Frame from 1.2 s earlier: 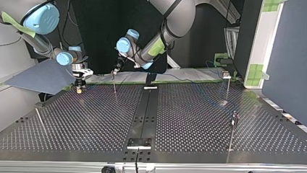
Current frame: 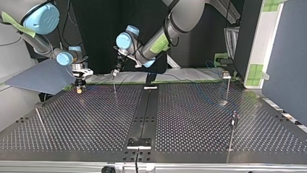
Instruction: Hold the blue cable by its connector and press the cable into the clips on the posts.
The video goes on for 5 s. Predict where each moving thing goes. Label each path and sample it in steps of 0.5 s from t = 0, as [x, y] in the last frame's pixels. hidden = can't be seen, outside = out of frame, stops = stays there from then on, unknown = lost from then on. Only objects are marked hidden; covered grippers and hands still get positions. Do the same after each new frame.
robot's left gripper: [116, 73] [115, 75] [115, 77] [114, 75] [120, 70] [126, 62] [135, 52] [143, 45] [148, 36] [158, 29] [166, 24]
robot's right gripper: [82, 90] [83, 90] [85, 90] [85, 90] [86, 91] [87, 91] [87, 91] [87, 91] stops

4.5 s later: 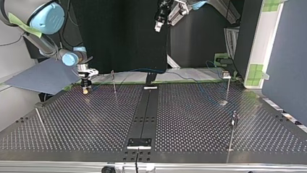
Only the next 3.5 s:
robot's left gripper: [158, 29] [166, 24] stops

